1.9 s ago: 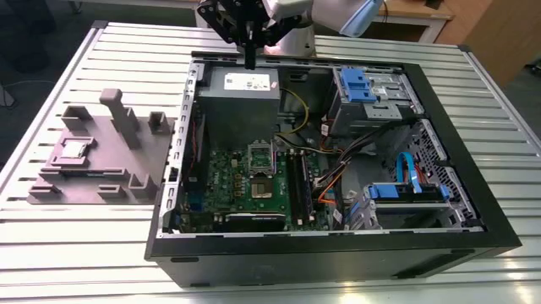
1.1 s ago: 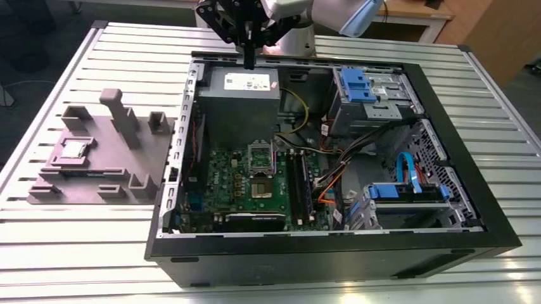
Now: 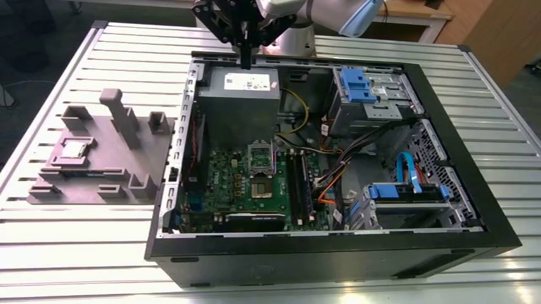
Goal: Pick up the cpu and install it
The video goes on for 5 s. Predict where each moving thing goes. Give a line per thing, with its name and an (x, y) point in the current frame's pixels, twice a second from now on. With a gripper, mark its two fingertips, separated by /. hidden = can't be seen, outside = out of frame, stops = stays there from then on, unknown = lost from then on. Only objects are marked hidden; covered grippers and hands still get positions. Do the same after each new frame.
gripper: (247, 68)/(247, 68) (246, 68)/(246, 68) (246, 68)/(246, 68) (244, 68)/(244, 68) (242, 68)/(242, 68) (240, 68)/(240, 68) (238, 68)/(238, 68) (237, 68)/(237, 68) (235, 68)/(235, 68) (234, 68)/(234, 68) (225, 68)/(225, 68)

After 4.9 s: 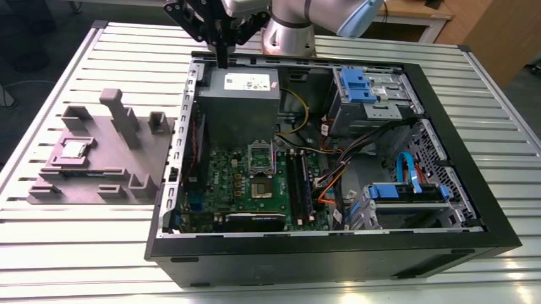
gripper: (225, 68)/(225, 68) (224, 68)/(224, 68) (223, 68)/(223, 68) (223, 67)/(223, 67) (219, 67)/(219, 67) (218, 67)/(218, 67) (216, 67)/(216, 67) (215, 67)/(215, 67) stops

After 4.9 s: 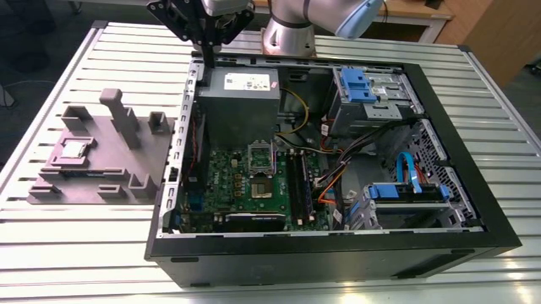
gripper: (212, 67)/(212, 67) (211, 67)/(211, 67) (208, 67)/(208, 67) (208, 67)/(207, 67) (206, 67)/(206, 67) (205, 67)/(205, 67) (204, 67)/(204, 67) (203, 67)/(203, 67) (201, 67)/(201, 67) (197, 67)/(197, 67) (196, 67)/(196, 67)

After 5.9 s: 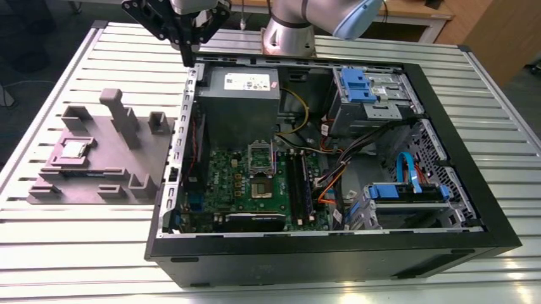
gripper: (192, 67)/(192, 67) (188, 67)/(187, 67) (185, 67)/(185, 67) (183, 67)/(183, 67) (182, 67)/(182, 67) (181, 67)/(181, 67) (179, 67)/(179, 67) (178, 67)/(178, 67) (176, 67)/(176, 67) (173, 67)/(172, 67) (169, 67)/(169, 67)

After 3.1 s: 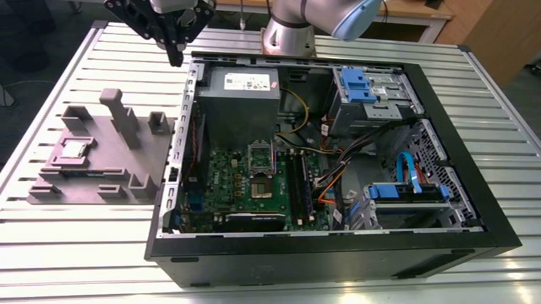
gripper: (179, 67)/(178, 67) (178, 67)/(178, 67) (176, 67)/(175, 67) (172, 67)/(172, 67) (169, 67)/(169, 67) (167, 67)/(167, 67) (166, 67)/(165, 67) (164, 67)/(164, 67) (164, 67)/(164, 67) (160, 67)/(159, 67) (155, 67)/(155, 67)

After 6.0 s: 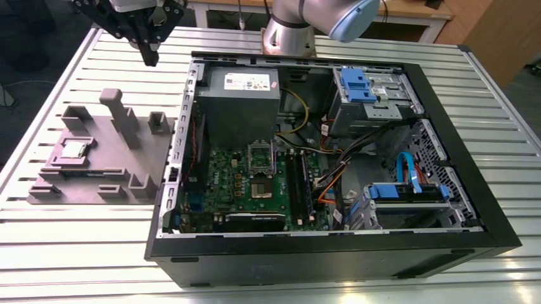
gripper: (153, 67)/(153, 67) (147, 67)/(147, 67) (144, 67)/(144, 67) (142, 67)/(142, 67) (141, 67)/(141, 67) (140, 67)/(140, 67) (139, 67)/(139, 67) (138, 67)/(138, 67) (136, 67)/(136, 67) stops

